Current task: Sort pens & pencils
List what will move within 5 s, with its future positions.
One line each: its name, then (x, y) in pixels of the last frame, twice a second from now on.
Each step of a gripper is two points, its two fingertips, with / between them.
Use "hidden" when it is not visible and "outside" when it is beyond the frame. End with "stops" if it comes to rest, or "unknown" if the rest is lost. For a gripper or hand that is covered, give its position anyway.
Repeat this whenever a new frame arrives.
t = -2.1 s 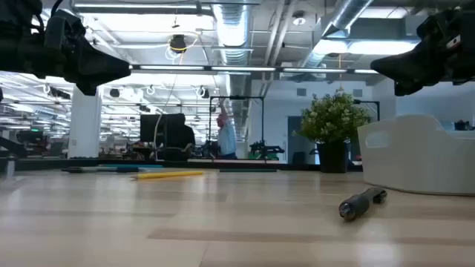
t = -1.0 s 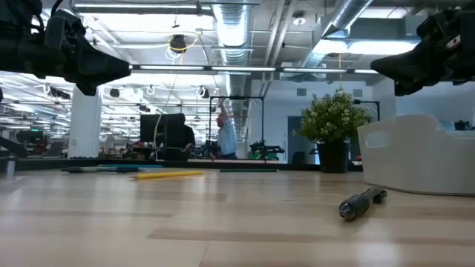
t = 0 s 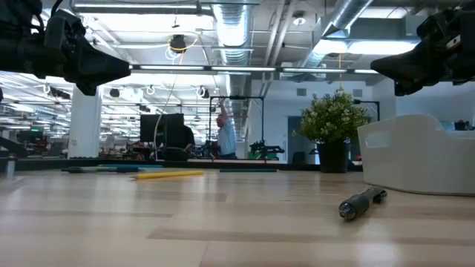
robot's right gripper: (373, 66)/(371, 68) (373, 66)/(371, 68) (373, 67)/(371, 68) (373, 66)/(371, 68) (371, 66)/(369, 69) (370, 65)/(368, 70) (376, 46)/(367, 61) outside/(349, 3) outside outside (308, 16)/(282, 34)

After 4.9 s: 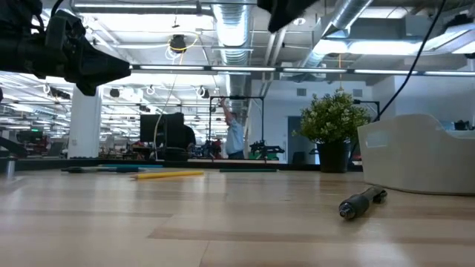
black pen: (363, 202) (363, 202) (363, 202) (363, 202) (363, 202) (363, 202) (363, 202) (361, 203) (353, 203) (346, 200) (325, 183)
robot's right gripper: (298, 17)/(277, 33) (335, 35)/(299, 54) (391, 114)/(339, 127) (386, 147)/(336, 156) (394, 154)/(340, 155) (398, 166)/(347, 165) (405, 205)/(351, 199) (371, 203)/(320, 196) (372, 218)/(319, 209) (358, 217)/(317, 210) (332, 211)/(318, 209)

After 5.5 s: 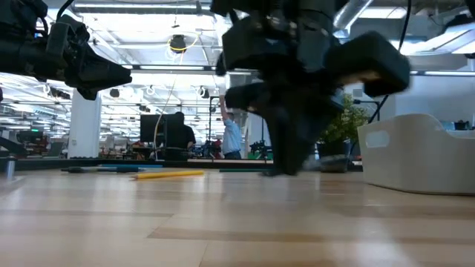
robot's left gripper: (131, 81)/(130, 76) (131, 81)/(129, 76) (131, 83)/(130, 78) (132, 90)/(130, 86) stops
robot's right gripper: (291, 169)/(281, 168) (244, 84)/(242, 86) (281, 11)/(279, 16) outside/(337, 5) (379, 61)/(377, 66) (415, 124)/(411, 127) (412, 149)/(409, 151) (413, 153)/(408, 156) (429, 137)/(418, 146) (412, 59)/(399, 75) outside

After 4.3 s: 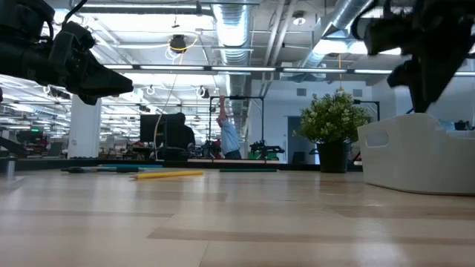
robot's right gripper: (433, 100)/(421, 112) (333, 10)/(328, 25) outside outside (231, 8)/(237, 11) (228, 54)/(233, 56) (235, 107)/(238, 108) (239, 116)/(240, 117) (241, 118)/(238, 116) (235, 115)/(231, 113) (244, 126)/(240, 125)

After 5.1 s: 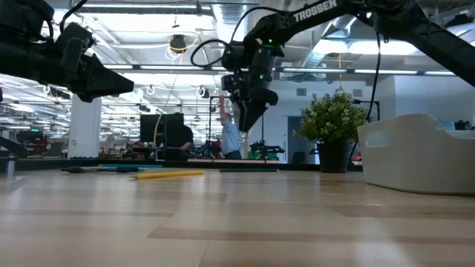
robot's right gripper: (247, 130)/(243, 129) (252, 134)/(248, 133) (259, 147)/(255, 146) (265, 152)/(261, 151) (265, 151)/(261, 151) (269, 159)/(265, 158) (268, 163)/(265, 162) (278, 175)/(275, 174) (277, 175)/(274, 174) stops

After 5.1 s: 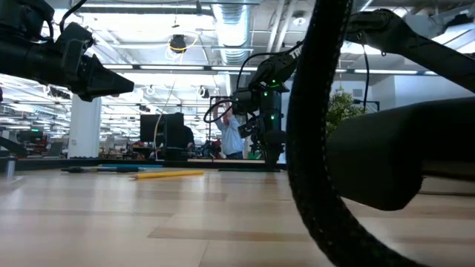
dark green pencil: (249, 170) (249, 170) (246, 151) (246, 110) (248, 76) hidden hidden hidden hidden hidden hidden
robot's right gripper: (274, 174)/(273, 174) (272, 169)/(272, 169) (273, 155)/(272, 155) (261, 117)/(260, 118) (282, 42)/(282, 45) (338, 0)/(337, 4) outside outside outside outside outside

